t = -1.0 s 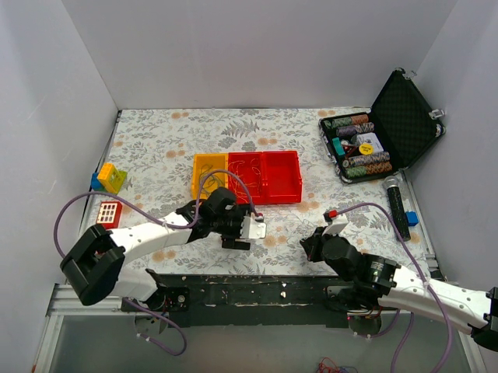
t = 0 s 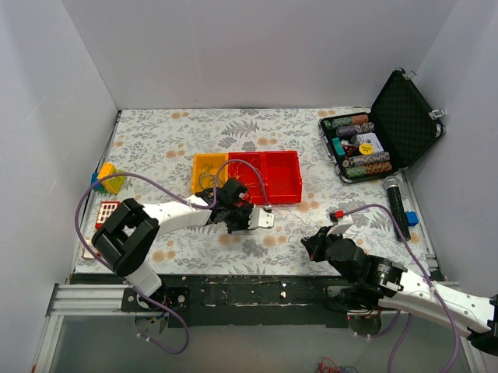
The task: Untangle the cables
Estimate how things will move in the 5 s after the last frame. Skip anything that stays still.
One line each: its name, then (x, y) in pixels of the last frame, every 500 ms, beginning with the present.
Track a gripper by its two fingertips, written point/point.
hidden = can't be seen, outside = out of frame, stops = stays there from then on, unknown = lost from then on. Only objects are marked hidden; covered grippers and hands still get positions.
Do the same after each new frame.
white cable: (291, 217) hidden hidden hidden (288, 230) (279, 232) (278, 230) (275, 224) (269, 215) (270, 221) (273, 218)
robot's left gripper: (249, 228)/(249, 229) (271, 183)/(271, 185) (256, 167)/(257, 168) (250, 153)/(263, 172) (277, 189)/(278, 217) (278, 210)/(277, 225) (278, 217)/(278, 221) (280, 210)/(280, 212) (271, 201)/(271, 203) (272, 205)/(272, 206) (277, 198)/(277, 200)
robot's right gripper: (303, 239)/(303, 239) (303, 240)/(303, 240) (302, 240)/(302, 240) (301, 239)/(301, 239) (283, 235)/(283, 235) (275, 236)/(275, 236) (274, 235)/(274, 235) (273, 236)/(277, 233) (287, 220)/(299, 213) (279, 212)/(290, 205) (274, 200)/(278, 198)

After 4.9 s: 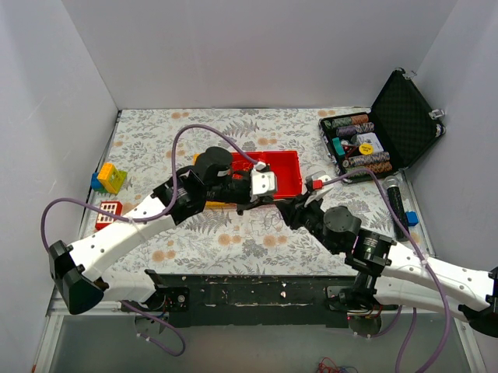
white cable: (272, 219) (279, 211) (303, 161) (288, 169) (288, 172) (283, 172) (278, 179) stops
robot's left gripper: (275, 201)/(275, 203) (296, 171)/(296, 173) (299, 124)/(300, 127) (292, 139)/(293, 140) (293, 143)/(294, 144) (286, 146)/(287, 147) (278, 152)/(287, 166) (246, 101)/(271, 118) (195, 128)/(221, 136) (187, 132)/(214, 138) (186, 132)/(213, 138)
robot's right gripper: (276, 200)/(280, 198) (264, 202)/(268, 200) (269, 229)/(273, 227) (273, 238)/(281, 235) (294, 234)/(300, 233) (298, 234)/(304, 233) (294, 234)/(305, 231) (264, 246)/(279, 237) (268, 250)/(269, 249) (280, 167)/(280, 167) (279, 176)/(279, 176)

